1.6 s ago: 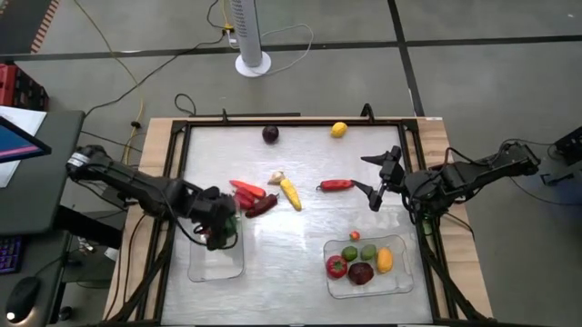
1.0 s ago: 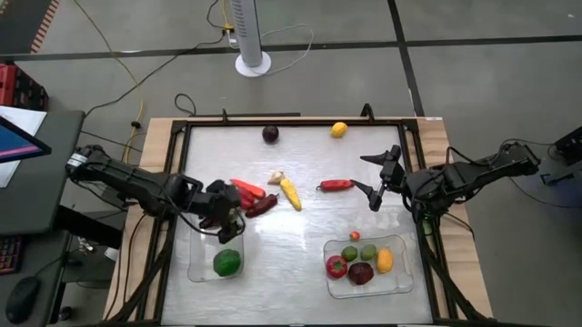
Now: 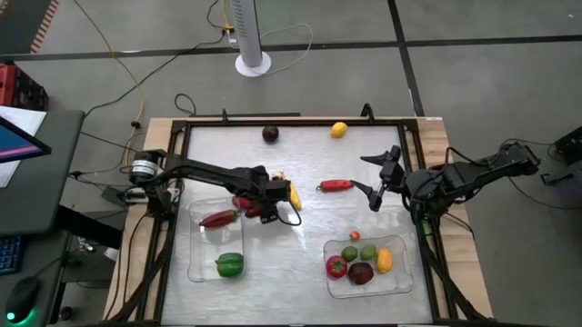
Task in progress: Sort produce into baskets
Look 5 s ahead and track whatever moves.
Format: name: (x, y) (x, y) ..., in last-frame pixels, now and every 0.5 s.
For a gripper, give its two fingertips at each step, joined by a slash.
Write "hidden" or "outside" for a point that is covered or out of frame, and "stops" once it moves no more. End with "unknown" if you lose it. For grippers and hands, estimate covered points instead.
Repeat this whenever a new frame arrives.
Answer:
dark red chili pepper: (262, 205) (260, 205) (250, 209) (227, 221) (214, 238) (212, 248) stops
robot's left gripper: (267, 186)/(272, 206) (268, 190)/(271, 199) (276, 187)/(277, 193) (237, 209)/(238, 216) (234, 199)/(237, 214) (242, 187)/(245, 201) (257, 186)/(260, 199) (270, 171)/(274, 183) (275, 163)/(281, 178) (276, 164)/(282, 180) (278, 171)/(282, 182)

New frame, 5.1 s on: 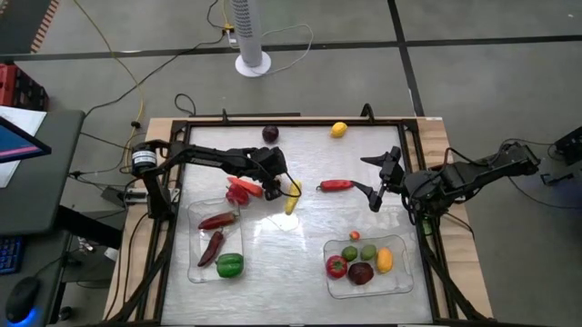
garlic bulb: (274, 179) hidden hidden hidden hidden (233, 238) stops
yellow corn cob: (293, 196) (293, 196) (293, 196) (292, 196) (292, 196) (287, 194) (267, 202) (246, 212) (231, 220) (226, 224) (223, 227)
robot's left gripper: (277, 172)/(280, 182) (273, 194)/(272, 202) (234, 204)/(234, 216) (241, 187)/(246, 205) (289, 183)/(295, 199) (291, 186)/(296, 201) (292, 192)/(293, 199) (268, 201)/(269, 210) (231, 213)/(233, 226) (253, 193)/(256, 209) (258, 184)/(259, 197)
robot's right gripper: (351, 181)/(361, 159) (351, 181)/(361, 159) (351, 181)/(361, 159) (351, 181)/(361, 158) (351, 181)/(361, 158) (351, 181)/(361, 158) (351, 180)/(362, 158) (351, 180)/(362, 158) (349, 181)/(360, 160) (337, 178)/(348, 158) (334, 179)/(345, 158)

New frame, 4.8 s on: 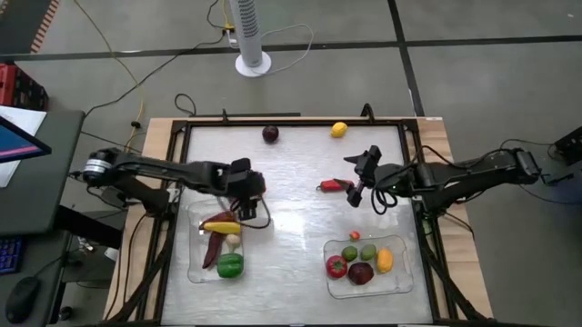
orange carrot: (246, 187) (244, 190) (242, 193) (239, 195) (232, 210) (226, 223) stops
red bell pepper: hidden hidden hidden hidden hidden (234, 196) (228, 194) (222, 191) (219, 189) (223, 187) (246, 180)
robot's left gripper: (258, 185)/(260, 199) (256, 183)/(257, 196) (259, 189)/(258, 194) (246, 195)/(246, 203) (235, 203)/(237, 218) (238, 173)/(245, 186) (234, 185)/(241, 198) (243, 173)/(247, 187) (211, 164)/(220, 176) (208, 175)/(214, 188) (244, 157)/(250, 170)

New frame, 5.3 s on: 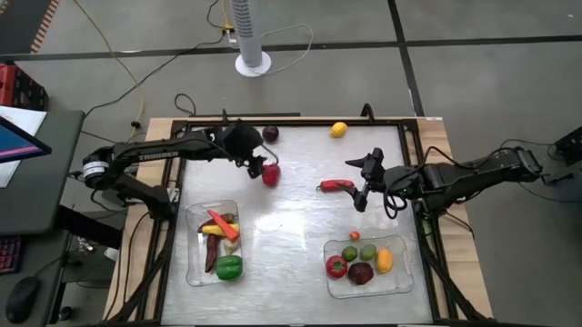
red bell pepper: (270, 174) (272, 172) (270, 171) (261, 190) (224, 225) (207, 246) (204, 250) stops
bright red chili pepper: (336, 185) (336, 185) (336, 185) (336, 185) (336, 185) (336, 185) (336, 185) (336, 184) (332, 185) (313, 190) (306, 192)
robot's left gripper: (259, 146)/(266, 159) (272, 160)/(280, 176) (269, 161)/(277, 178) (270, 174)/(273, 191) (225, 207)/(228, 228) (227, 208)/(230, 231) (265, 176)/(268, 199) (272, 160)/(276, 185) (271, 167)/(274, 191) (286, 182)/(286, 205) (298, 182)/(299, 201)
robot's right gripper: (337, 183)/(346, 162) (337, 182)/(346, 160) (337, 182)/(346, 160) (337, 182)/(346, 161) (337, 182)/(347, 161) (338, 183)/(348, 162) (330, 188)/(339, 170) (334, 189)/(340, 176) (334, 189)/(337, 180) (311, 197)/(314, 186) (306, 200)/(308, 188)

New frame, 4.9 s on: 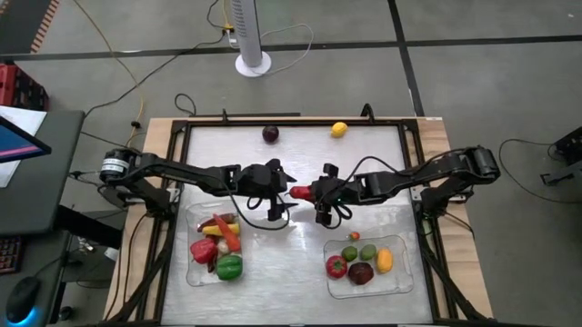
bright red chili pepper: (306, 193) (303, 192) (264, 204) (232, 214) (219, 218) stops
dark purple onion: (270, 134) (270, 134) (270, 134) (270, 134) (270, 134) (270, 134) hidden hidden hidden (264, 181) (258, 208)
robot's left gripper: (297, 182)/(298, 203) (297, 187)/(298, 196) (266, 192)/(266, 201) (217, 211)/(218, 221) (226, 187)/(231, 207) (258, 142)/(266, 159) (266, 122)/(278, 137) (262, 124)/(275, 136) (268, 132)/(275, 140) (266, 181)/(261, 188) (263, 206)/(256, 216)
robot's right gripper: (306, 200)/(308, 188) (304, 200)/(306, 188) (306, 198)/(309, 177) (321, 186)/(327, 166) (320, 182)/(327, 163) (322, 184)/(328, 164) (324, 174)/(332, 155) (324, 175)/(331, 156) (325, 175)/(332, 156) stops

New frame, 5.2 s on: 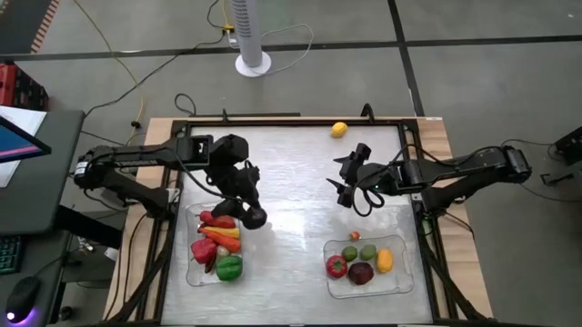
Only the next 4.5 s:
dark purple onion: (256, 218) (253, 222) (249, 215) hidden hidden (230, 230) stops
robot's left gripper: (260, 212)/(253, 223) (261, 216)/(254, 229) (244, 205)/(242, 222) (220, 202)/(224, 220) (228, 180)/(235, 201) (259, 160)/(266, 180) (261, 129)/(271, 144) (268, 138)/(275, 155) stops
robot's right gripper: (327, 179)/(335, 160) (327, 180)/(335, 161) (327, 180)/(335, 161) (327, 180)/(335, 161) (327, 180)/(335, 161) (320, 180)/(327, 162) (314, 156)/(324, 142) (328, 135)/(341, 125) (326, 138)/(342, 127) (331, 130)/(349, 122)

